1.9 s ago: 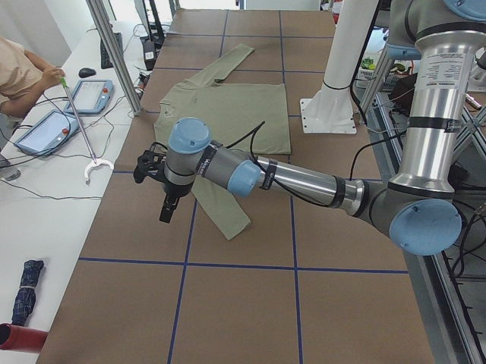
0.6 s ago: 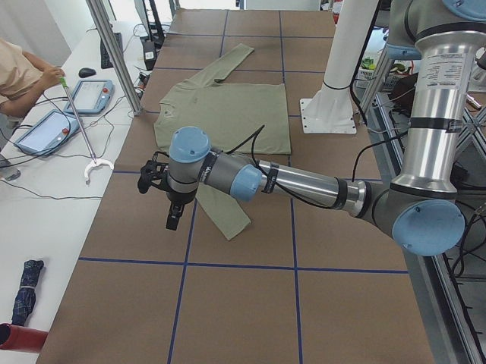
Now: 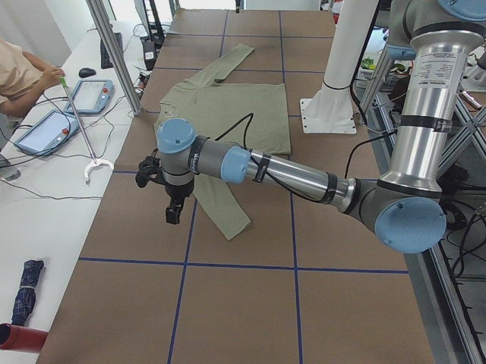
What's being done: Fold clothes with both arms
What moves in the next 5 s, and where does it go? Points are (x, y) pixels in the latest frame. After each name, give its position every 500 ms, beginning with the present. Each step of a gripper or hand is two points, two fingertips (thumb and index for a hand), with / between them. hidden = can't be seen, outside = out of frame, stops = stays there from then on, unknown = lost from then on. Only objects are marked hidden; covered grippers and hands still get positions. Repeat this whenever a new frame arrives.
robot's left gripper: (176, 222)/(186, 198) (182, 209)/(192, 186) (183, 200)/(193, 177) stops
robot's right gripper: (238, 14)/(238, 9) (236, 27)/(237, 22) (239, 38)/(240, 33) (242, 45)/(244, 40) (243, 47)/(244, 43) (241, 47)/(242, 44) (240, 47)/(241, 44) (241, 47)/(242, 44) (241, 47)/(242, 45) (241, 46)/(241, 46) (237, 45)/(237, 45)

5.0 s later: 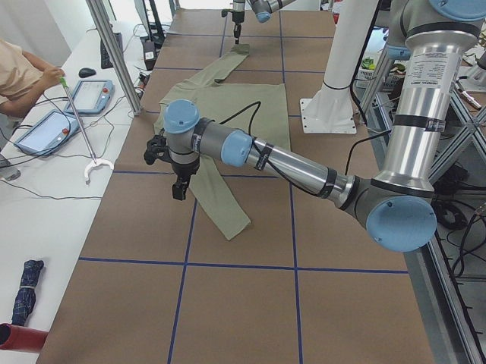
hand on the left: (62, 73)/(65, 77) (62, 73)/(65, 77) (62, 73)/(65, 77) (62, 73)/(65, 77) (62, 73)/(65, 77) (62, 73)/(65, 77) (61, 72)/(64, 76) (60, 70)/(63, 75) (59, 68)/(62, 74) (19, 63)/(24, 58) outside
hand on the right: (58, 69)/(61, 73) (58, 69)/(61, 73) (58, 69)/(61, 73) (58, 69)/(61, 73) (58, 69)/(61, 73) (58, 69)/(61, 73) (59, 66)/(63, 70) (61, 61)/(66, 66) (64, 57)/(69, 62) (12, 58)/(15, 65) outside
robot's left gripper: (183, 198)/(193, 175) (180, 195)/(191, 172) (180, 194)/(191, 171) (180, 194)/(190, 171) (183, 189)/(192, 167) (191, 194)/(197, 173) (194, 220)/(199, 198) (206, 238)/(210, 216) (220, 244)/(224, 225) (223, 243)/(227, 226) (228, 242)/(231, 226)
robot's right gripper: (237, 45)/(237, 45) (224, 63)/(224, 63) (194, 75)/(195, 75) (185, 102)/(185, 102) (184, 116)/(188, 114) (182, 112)/(193, 110) (188, 86)/(198, 86) (201, 53)/(210, 55) (206, 47)/(214, 48) stops

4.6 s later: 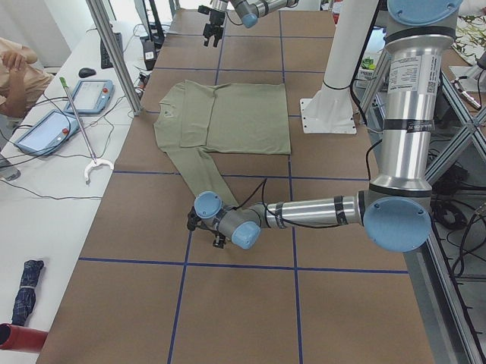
olive green long-sleeve shirt: (219, 134) (219, 133) (219, 133) (219, 131) (218, 127) (219, 124) (220, 121) stops
hand on the left: (12, 62)/(18, 55) outside outside outside (2, 58)/(2, 51) outside outside outside outside outside outside
robot's left gripper: (224, 243)/(228, 226) (228, 242)/(232, 227) (232, 234)/(233, 229) (236, 210)/(236, 210) (219, 163)/(219, 163) (204, 117)/(204, 116) (196, 77)/(196, 76) (200, 71)/(200, 70) (205, 70)/(204, 61) (215, 75)/(213, 59) (225, 83)/(223, 67)
robot's right gripper: (206, 47)/(214, 48) (206, 47)/(214, 48) (206, 47)/(215, 48) (208, 46)/(216, 47) (209, 42)/(217, 42) (213, 33)/(220, 34) (219, 29)/(225, 28) (222, 29)/(227, 28) (222, 29)/(227, 28) (225, 36)/(230, 35) (237, 56)/(243, 54)

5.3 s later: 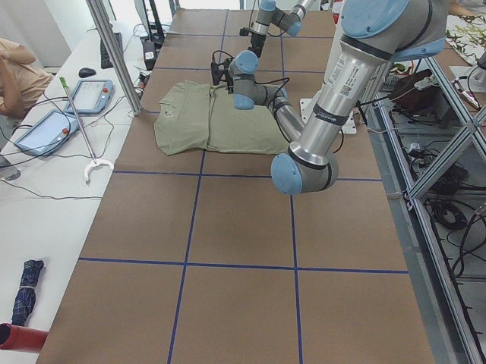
robot's left gripper: (227, 88)/(225, 72) (229, 99)/(228, 82) (236, 103)/(234, 86) (238, 105)/(236, 87) (238, 105)/(236, 88) (239, 105)/(237, 87) (239, 105)/(237, 87) (242, 110)/(240, 92) (270, 125)/(264, 110) (290, 144)/(284, 131) (294, 151)/(287, 140)
robot's right gripper: (246, 67)/(252, 65) (266, 81)/(273, 79) (277, 85)/(284, 81) (277, 87)/(283, 83) (277, 88)/(283, 84) (277, 88)/(283, 84) (279, 87)/(281, 86) (280, 85)/(281, 84) (279, 81)/(279, 81) stops

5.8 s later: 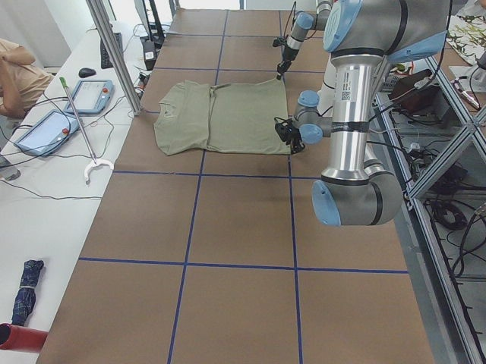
olive green long-sleeve shirt: (222, 118) (223, 116) (224, 115) (225, 113) (227, 113) (225, 114) (217, 115) (208, 116) (204, 117) stops
robot's left gripper: (292, 154)/(287, 145) (290, 151)/(289, 149) (291, 135)/(291, 135) (299, 124)/(299, 124) (299, 115)/(299, 115) (268, 110)/(268, 110) (221, 120)/(221, 120) (186, 132)/(186, 132) (173, 139)/(173, 139) (171, 143)/(171, 137) (170, 140)/(170, 133)
robot's right gripper: (278, 80)/(278, 80) (278, 80)/(278, 79) (277, 79)/(277, 78) (283, 74)/(283, 74) (291, 64)/(292, 64) (270, 63)/(270, 63) (228, 65)/(229, 65) (199, 71)/(200, 70) (191, 75)/(191, 75) (185, 76)/(189, 73) (195, 69)/(205, 66)

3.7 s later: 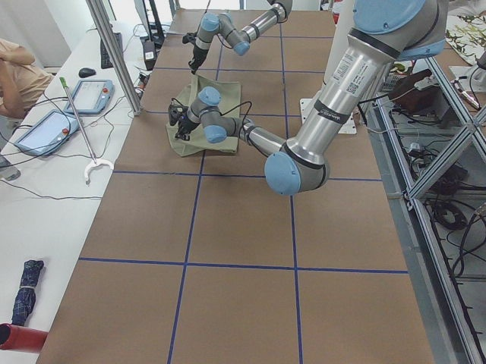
olive green long-sleeve shirt: (204, 117) (204, 118) (204, 118) (204, 119) (204, 119) (204, 119) (204, 119) (204, 119) (204, 119) (205, 118) (220, 112)
robot's left gripper: (177, 137)/(177, 137) (172, 141)/(172, 140) (170, 142)/(170, 134) (170, 141)/(170, 134) (171, 139)/(171, 131) (171, 138)/(171, 131) (171, 138)/(170, 131) (170, 137)/(170, 129) (170, 136)/(170, 129) (170, 135)/(170, 127) (171, 129)/(171, 121)
robot's right gripper: (194, 74)/(194, 74) (189, 76)/(189, 76) (184, 73)/(192, 69) (209, 69)/(220, 68) (225, 77)/(236, 76) (231, 84)/(241, 81) (232, 85)/(240, 82) (233, 85)/(240, 83) (234, 86)/(239, 85) (238, 83)/(238, 83) (254, 70)/(254, 70)

